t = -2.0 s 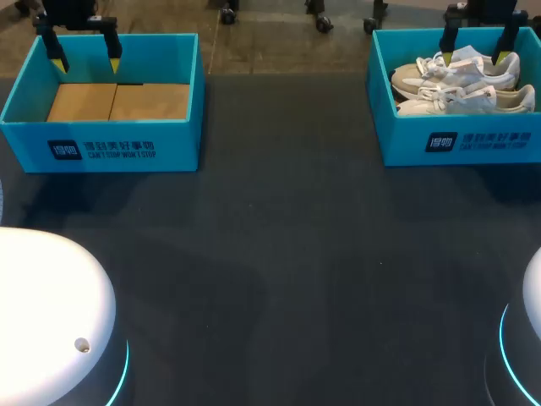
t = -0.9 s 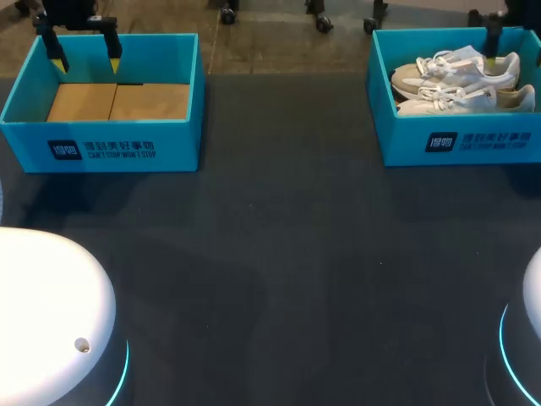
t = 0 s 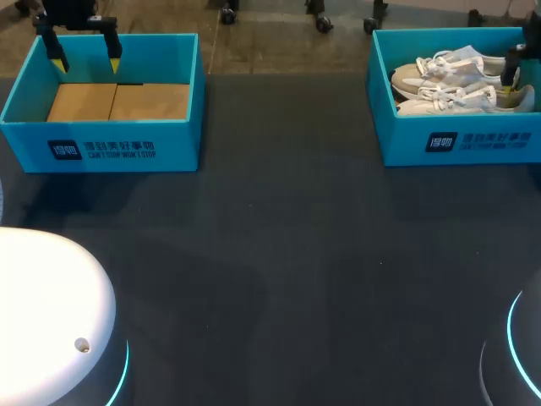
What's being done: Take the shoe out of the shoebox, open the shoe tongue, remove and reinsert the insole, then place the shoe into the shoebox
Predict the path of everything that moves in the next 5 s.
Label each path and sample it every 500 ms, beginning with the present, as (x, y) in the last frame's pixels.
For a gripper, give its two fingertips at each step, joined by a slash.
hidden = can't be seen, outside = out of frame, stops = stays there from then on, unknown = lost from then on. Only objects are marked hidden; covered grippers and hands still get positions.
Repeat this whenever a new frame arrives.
white sneaker: (466, 112) (466, 112) (467, 109) (468, 95) (474, 64) (470, 34) (465, 23) (445, 30) (406, 58) (351, 106) (308, 167)
robot's right gripper: (508, 95)/outside (506, 105)/outside (522, 111)/(532, 110) (530, 107)/(535, 107) outside outside outside (521, 28)/(526, 27) (483, 65)/(489, 64) (432, 119)/(437, 118) (393, 180)/(398, 179)

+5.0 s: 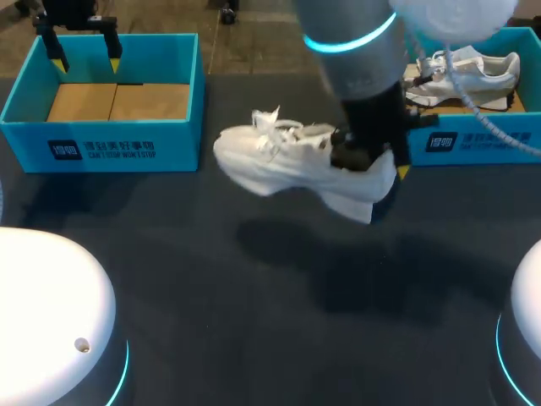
white sneaker: (308, 167) (296, 180) (290, 197) (288, 218) (287, 239) (287, 256) stops
robot's right gripper: (393, 180)/(398, 179) (380, 195)/(386, 194) (378, 200)/(384, 199) (361, 239)/(366, 238) (362, 256)/(367, 255) (359, 265)/(366, 263) (346, 260)/(372, 256) (327, 254)/(373, 237) (322, 257)/(357, 226) (319, 256)/(350, 221) (343, 262)/(353, 219)

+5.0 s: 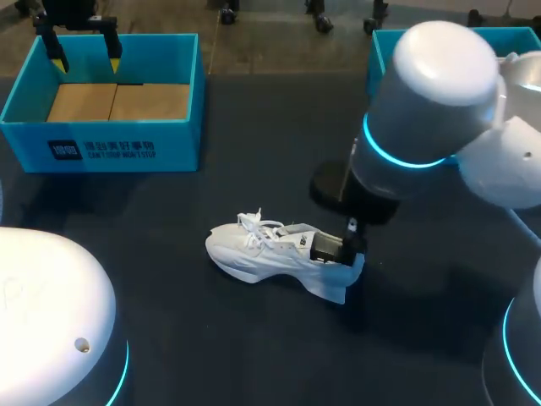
robot's right gripper: (343, 262)/(353, 219) (357, 263)/(351, 218) (373, 265)/(364, 221) (404, 270)/(397, 228) (417, 280)/(410, 238) (418, 289)/(411, 248) (419, 288)/(413, 247) (419, 287)/(413, 246) (398, 281)/(400, 242) (379, 285)/(390, 247) (360, 291)/(376, 254)

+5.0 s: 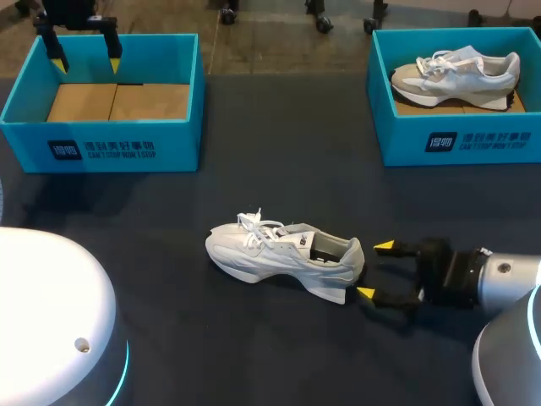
white sneaker: (287, 257) (286, 256) (285, 255) (284, 254) (285, 252) (302, 250) (309, 249) stops
robot's left gripper: (69, 70)/(113, 70) (69, 70)/(113, 70) (69, 70)/(113, 70) (69, 70)/(113, 70) (69, 70)/(113, 70) (69, 70)/(113, 70) (69, 70)/(113, 70) (69, 70)/(113, 70) (77, 66)/(122, 61) (118, 82)/(165, 74) (169, 120)/(216, 112)
robot's right gripper: (360, 291)/(376, 254) (343, 290)/(361, 255) (332, 287)/(347, 252) (323, 284)/(335, 253) (329, 279)/(336, 247) (352, 272)/(354, 238) (357, 266)/(354, 233) stops

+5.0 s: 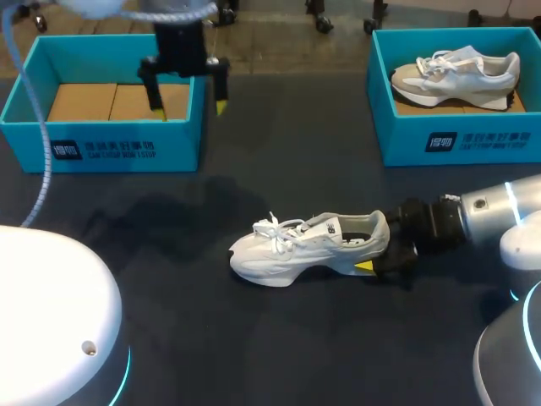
robot's left gripper: (169, 120)/(216, 112) (212, 156)/(259, 149) (252, 182)/(301, 177) (261, 189)/(309, 186) (280, 208)/(329, 207) (299, 220)/(347, 221) (304, 226)/(349, 228) (297, 229)/(341, 232) (286, 225)/(329, 230) (292, 227)/(307, 229) (287, 226)/(289, 226)

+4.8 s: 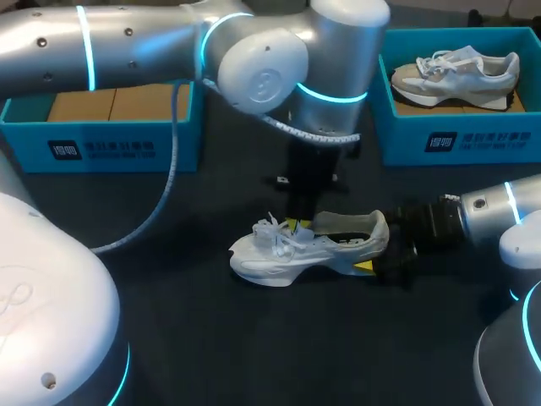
robot's left gripper: (293, 228)/(296, 228) (272, 223)/(274, 224) (254, 238)/(256, 238) (240, 248)/(253, 248) (228, 243)/(273, 241) (239, 228)/(285, 232) (267, 192)/(306, 210) (309, 183)/(325, 200) (338, 192)/(339, 193) (339, 192)/(339, 193) (339, 207)/(339, 207)

